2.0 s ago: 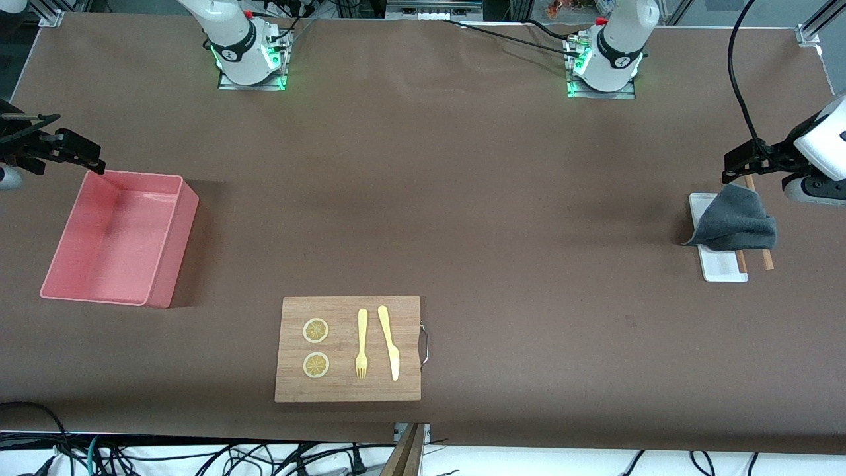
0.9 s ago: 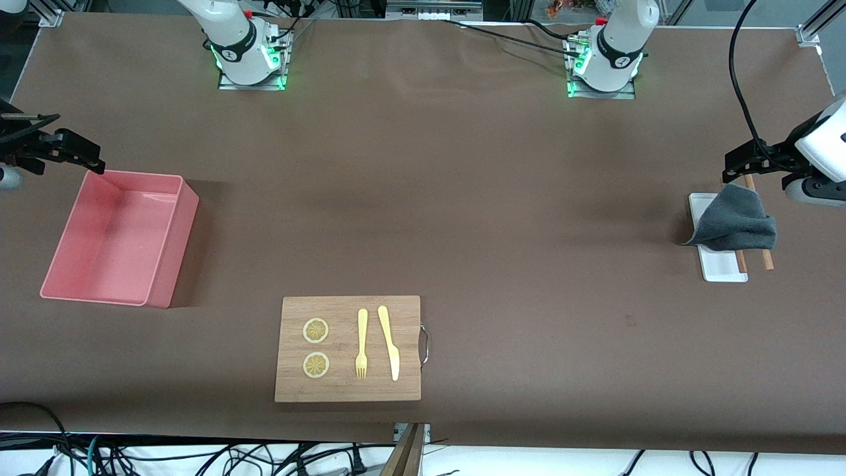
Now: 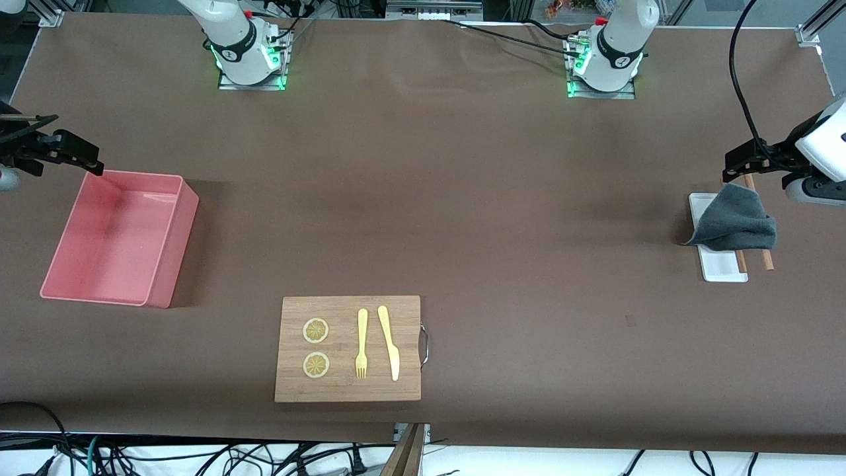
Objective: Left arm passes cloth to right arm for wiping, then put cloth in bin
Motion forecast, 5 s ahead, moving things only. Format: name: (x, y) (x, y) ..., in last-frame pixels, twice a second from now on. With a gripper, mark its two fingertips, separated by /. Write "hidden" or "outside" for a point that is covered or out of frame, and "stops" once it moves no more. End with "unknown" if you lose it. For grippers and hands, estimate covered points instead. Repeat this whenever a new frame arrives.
dark grey cloth: (734, 221) (734, 221) (734, 221) (734, 221) (734, 221) (734, 221) (734, 221) (738, 221) (748, 223) (770, 228) (757, 238)
robot's left gripper: (726, 177)/(781, 182) (737, 178)/(790, 182) (798, 184)/(844, 199) (828, 197)/outside (786, 207)/(804, 239) (763, 210)/(775, 243) (750, 221)/(757, 240) (759, 233)/(760, 234) (781, 236)/(782, 237) (823, 222)/(824, 223) (781, 206)/(782, 207)
robot's right gripper: (43, 171)/(99, 171) (43, 173)/(99, 172) (45, 173)/(100, 173) (48, 178)/(104, 177) (72, 191)/(125, 189) (77, 194)/(129, 192) (107, 192)/(157, 193) (134, 194)/(181, 196) (156, 191)/(201, 198) (173, 188)/(216, 199) (189, 189)/(230, 204)

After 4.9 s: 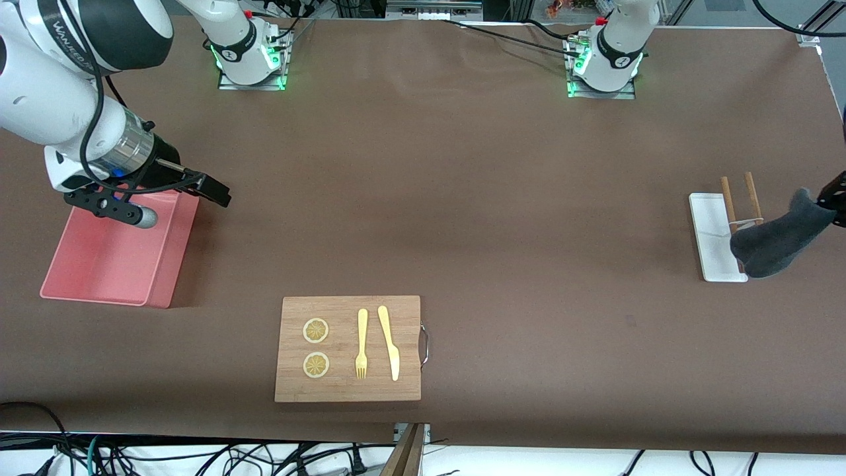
dark grey cloth: (781, 239) (660, 231) (545, 229) (481, 214) (419, 199) (399, 188) (404, 191) (409, 194) (411, 191) (403, 204) (397, 221)
robot's left gripper: (795, 209)/(796, 210) (681, 196)/(682, 196) (544, 195)/(545, 195) (439, 166)/(440, 166) (382, 144)/(383, 144) (377, 145)/(379, 146) (378, 146)/(379, 147) (378, 146)/(379, 147) (379, 147)/(380, 147) (378, 149)/(388, 153) (442, 160)/(481, 170)
robot's right gripper: (184, 189)/(226, 202) (205, 197)/(244, 210) (250, 200)/(284, 218) (298, 181)/(324, 209) (335, 170)/(353, 206) (350, 165)/(365, 203) (354, 162)/(369, 201) (371, 171)/(383, 202) (380, 188)/(380, 190) stops

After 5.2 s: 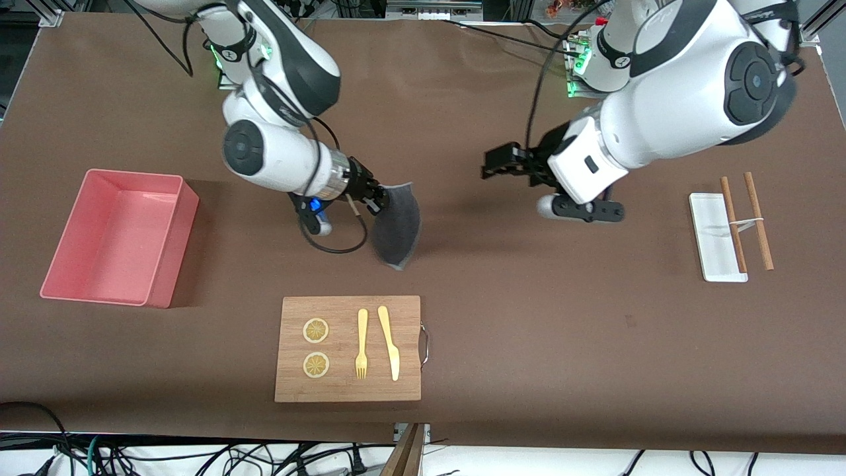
dark grey cloth: (397, 226) (415, 229) (404, 224) (360, 224) (302, 227) (252, 231) (253, 234) (281, 234) (333, 234) (352, 236) (331, 237)
robot's left gripper: (483, 172)/(526, 179) (607, 186)/(658, 193) (689, 194)/(746, 201) (709, 171)/(768, 181) (707, 170)/(763, 178) (721, 171)/(776, 178) (706, 170)/(761, 179) (683, 165)/(738, 175) stops
robot's right gripper: (385, 193)/(386, 194) (395, 197)/(395, 197) (372, 186)/(373, 186) (318, 201)/(319, 201) (243, 216)/(244, 216) (186, 222)/(187, 222) (204, 228)/(205, 228) (255, 226)/(256, 226) (314, 220)/(315, 220) (350, 215)/(350, 216) (320, 226)/(321, 226)

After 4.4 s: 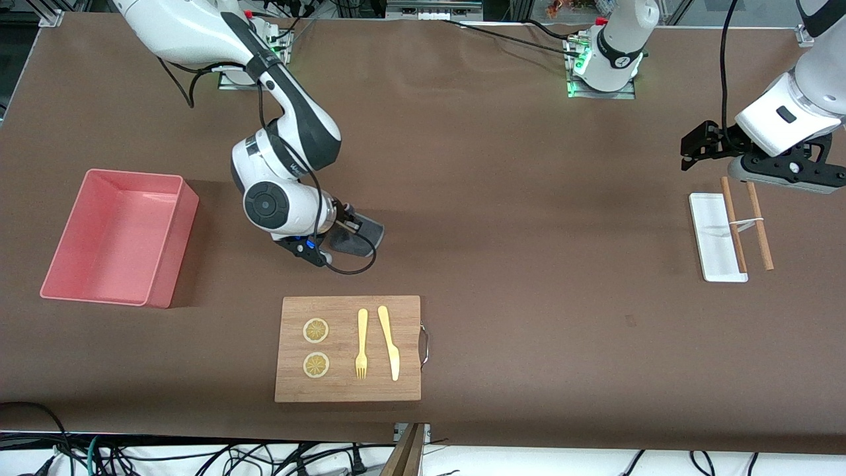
dark grey cloth: (357, 235) (335, 237) (314, 238) (276, 234) (210, 219) (144, 205) (82, 190) (108, 221) (125, 228) stops
robot's right gripper: (346, 217)/(347, 217) (333, 223)/(333, 223) (277, 232)/(278, 232) (221, 233)/(222, 233) (177, 223)/(177, 223) (80, 179)/(81, 179) (20, 169)/(21, 169) (57, 208)/(58, 208) (113, 240)/(114, 240) (118, 249)/(129, 248) (55, 232)/(97, 228)

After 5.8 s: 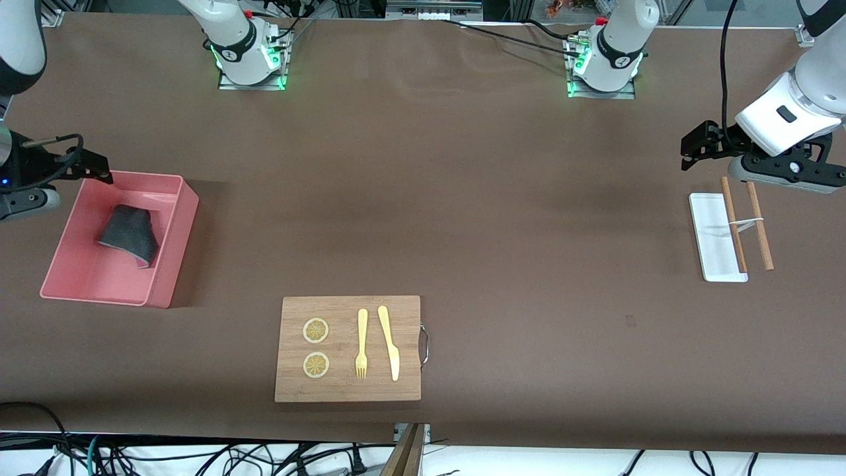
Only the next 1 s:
robot's right gripper: (56, 192)/(108, 180) (41, 173)/(99, 163) (33, 166)/(92, 157)

